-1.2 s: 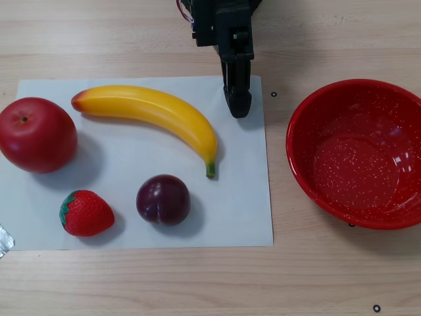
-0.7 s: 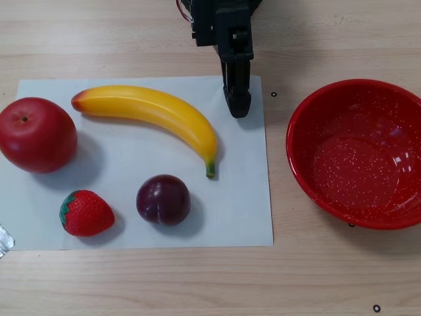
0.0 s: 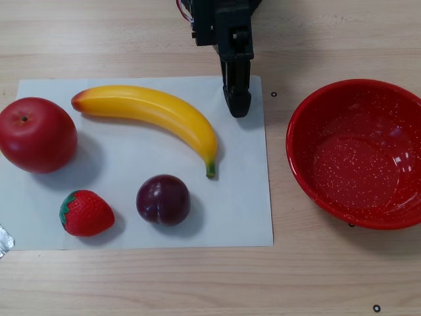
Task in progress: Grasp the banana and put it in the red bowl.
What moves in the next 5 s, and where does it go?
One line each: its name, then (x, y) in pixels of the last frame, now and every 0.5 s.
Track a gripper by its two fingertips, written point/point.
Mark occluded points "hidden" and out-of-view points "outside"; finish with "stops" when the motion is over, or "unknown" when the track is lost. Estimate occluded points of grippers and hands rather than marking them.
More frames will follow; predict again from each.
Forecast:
yellow banana: (155, 113) (155, 113) (155, 113) (155, 113) (155, 113) (155, 113) (155, 113) (155, 113) (156, 105) (150, 82) (201, 63)
black robot gripper: (239, 116)/(237, 110) (215, 85)/(213, 79) (186, 45)/(184, 38) (159, 57)/(161, 50) (146, 93)/(165, 48) (140, 127)/(168, 55) (142, 147)/(168, 77) (146, 147)/(167, 94) (148, 129)/(166, 86) (141, 107)/(160, 63) (198, 90)/(209, 51)

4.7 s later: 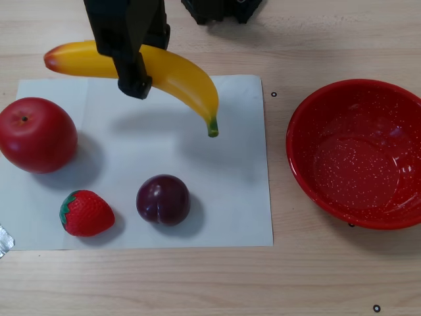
yellow banana: (146, 70) (238, 58) (303, 73) (350, 106) (381, 126) (368, 148) (365, 153) stops
black robot gripper: (136, 96)/(157, 51) (239, 86)/(244, 50) (312, 100)/(299, 69) (365, 131)/(333, 100) (399, 151)/(355, 122) (400, 135)/(356, 109) (349, 95)/(325, 80) (281, 53)/(276, 46) (239, 61)/(237, 52) (241, 109)/(238, 97) (245, 125)/(242, 117)

